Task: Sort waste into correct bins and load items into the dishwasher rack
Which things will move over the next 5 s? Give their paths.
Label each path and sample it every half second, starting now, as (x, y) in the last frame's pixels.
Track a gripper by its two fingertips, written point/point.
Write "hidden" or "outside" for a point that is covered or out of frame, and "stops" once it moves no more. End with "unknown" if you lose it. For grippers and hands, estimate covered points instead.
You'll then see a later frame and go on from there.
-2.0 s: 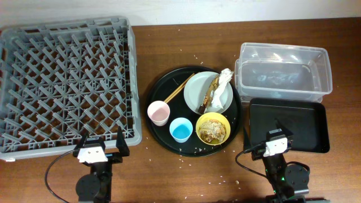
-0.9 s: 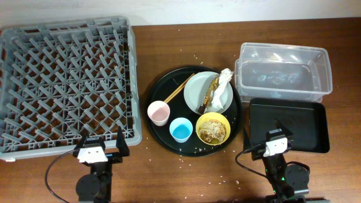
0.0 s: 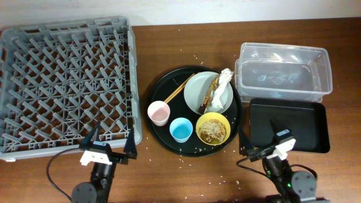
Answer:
gold snack wrapper: (209, 94) (209, 94) (210, 88) (220, 77) (244, 76) (268, 75) (282, 75) stops
crumpled white napkin: (222, 87) (222, 88) (221, 88) (227, 85) (246, 80) (264, 74) (256, 80) (258, 79) (261, 79) stops
yellow bowl: (213, 129) (213, 129) (213, 129) (214, 130) (214, 130) (214, 130) (215, 130) (218, 129) (241, 126) (270, 110) (262, 113)
food scraps: (213, 131) (213, 131) (213, 131) (213, 133) (213, 133) (213, 133) (214, 132) (217, 132) (243, 132) (277, 128) (283, 131)
blue cup: (181, 130) (181, 130) (181, 130) (181, 130) (181, 130) (181, 130) (181, 130) (181, 130) (188, 134) stops
pink cup: (159, 113) (159, 113) (159, 113) (159, 113) (159, 113) (159, 113) (159, 113) (159, 113) (165, 117) stops
wooden chopstick: (178, 91) (178, 91) (178, 91) (178, 91) (178, 91) (178, 91) (178, 91) (178, 91) (184, 95) stops
round black tray: (195, 111) (195, 111) (195, 111) (195, 111) (195, 111) (195, 111) (195, 111) (195, 111) (201, 114) stops
robot's left gripper: (99, 122)/(131, 127) (123, 82)/(148, 83) (129, 86)/(153, 87) stops
robot's right gripper: (240, 126)/(268, 115) (216, 71)/(236, 71) (197, 93)/(210, 95) (255, 66)/(255, 66) (214, 82)/(228, 84) (238, 69)/(239, 69) (232, 76)/(246, 80) (196, 130)/(205, 133) (213, 116)/(213, 116) (281, 104)/(281, 104) (277, 102)/(277, 102)

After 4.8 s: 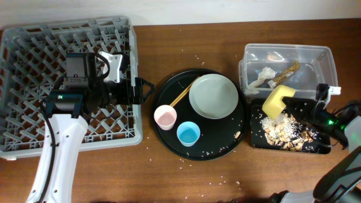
yellow bowl: (278, 101) (237, 129) (224, 135) (214, 140) stops
blue cup: (188, 134) (188, 134) (188, 134) (188, 127) (181, 96) (143, 97) (104, 99) (76, 102) (83, 109) (83, 109) hidden
pink cup: (165, 117) (165, 117) (165, 117) (165, 117) (165, 117) (165, 117) (165, 117) (165, 117) (168, 114) (177, 100) (172, 92)
robot's left gripper: (129, 86)/(153, 86) (129, 86)/(153, 86) (130, 86)/(153, 86) (131, 86)/(154, 86) (187, 93)/(185, 101) (108, 104)/(123, 95) (55, 126)/(65, 111) (68, 110)/(79, 96) (74, 93)/(102, 83) (152, 81)/(161, 87) (177, 92)/(177, 104)
robot's right gripper: (283, 99)/(283, 99) (229, 126)/(229, 126) (189, 120)/(202, 116) (204, 116)/(204, 116) (200, 84)/(200, 84) (208, 95)/(222, 92) (199, 104)/(216, 98) (199, 104)/(218, 99) (172, 122)/(187, 117) (192, 109)/(192, 109) (186, 79)/(186, 79)

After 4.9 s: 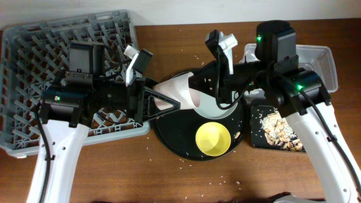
yellow bowl: (213, 139) (213, 139) (213, 139) (213, 139) (213, 139) (213, 139) (213, 139) (213, 139) (196, 129) (158, 108) (120, 87)
pink cup: (177, 93) (137, 82) (87, 94) (49, 111) (52, 114) stops
robot's left gripper: (176, 93)/(177, 104) (170, 85)/(178, 92) (63, 106)/(80, 94) (38, 126)/(54, 101) (121, 88)/(150, 90) (120, 90)/(149, 92) (120, 90)/(149, 92) (148, 69)/(174, 73) (198, 137)/(198, 137) (70, 79)/(70, 79) (86, 86)/(86, 86)
robot's right gripper: (185, 84)/(185, 83) (191, 76)/(199, 65) (204, 97)/(222, 93) (205, 99)/(224, 96) (207, 98)/(224, 98) (243, 110)/(277, 100) (258, 122)/(290, 122) stops

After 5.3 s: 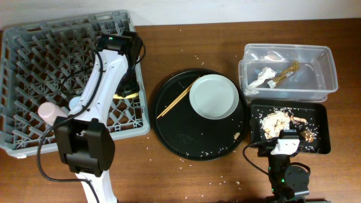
pale grey plate: (214, 96) (199, 92) (129, 76) hidden hidden hidden (92, 63) stops
wooden chopstick: (179, 97) (179, 97) (179, 97) (179, 97) (179, 97) hidden hidden hidden (192, 105) (184, 104) (177, 102)
wooden chopstick: (184, 95) (184, 95) (184, 95) (184, 95) (184, 95) hidden hidden hidden hidden (121, 72) (93, 74)
robot's left gripper: (102, 102)/(122, 96) (196, 109)/(203, 109) (51, 72)/(51, 72) (66, 74)/(66, 74) (129, 74)/(148, 73) (180, 105)/(191, 113) (184, 99)/(195, 107) (185, 98)/(194, 104) (183, 94)/(191, 101) (190, 91)/(190, 91) (92, 62)/(92, 62)

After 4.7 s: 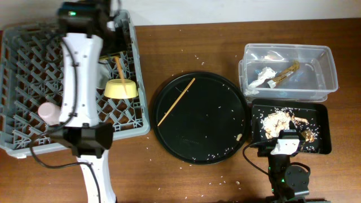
wooden chopstick: (177, 102) (177, 102) (177, 102) (172, 99) (151, 83) (117, 71) hidden hidden (105, 72) stops
wooden chopstick: (121, 72) (68, 76) (58, 76) (56, 75) (47, 75) (39, 76) (39, 76) hidden (39, 76) stops
robot's left gripper: (124, 53)/(124, 53) (52, 56)/(52, 56) (58, 54)/(78, 51) (57, 67)/(62, 65) (175, 100)/(184, 105) (116, 53)/(116, 53) (100, 48)/(125, 45) (132, 44)/(175, 58) (90, 81)/(130, 85) (97, 129)/(128, 128) (98, 129)/(128, 129)

